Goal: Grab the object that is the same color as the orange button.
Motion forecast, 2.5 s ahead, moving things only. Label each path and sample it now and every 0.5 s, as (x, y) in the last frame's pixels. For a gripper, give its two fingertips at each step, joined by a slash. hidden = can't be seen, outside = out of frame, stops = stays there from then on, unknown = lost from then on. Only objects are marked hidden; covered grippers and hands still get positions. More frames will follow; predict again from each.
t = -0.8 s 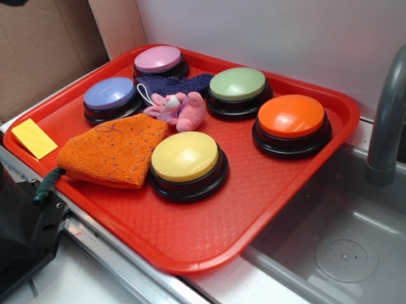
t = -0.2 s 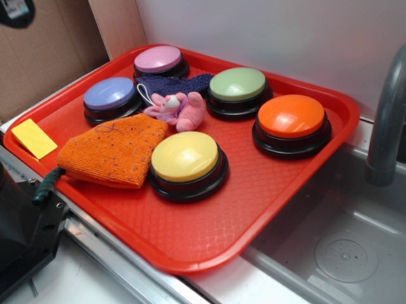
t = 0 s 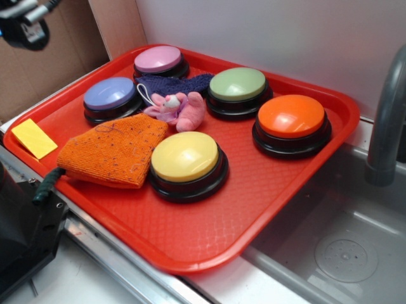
orange knitted cloth: (114, 152) (114, 152) (114, 152) (113, 154) (105, 118) (96, 74)
robot's right gripper: (8, 39)/(43, 47) (74, 96)/(110, 101) (91, 132)/(127, 138) (98, 148)/(128, 151) (101, 145)/(116, 147) (88, 72)/(100, 75)

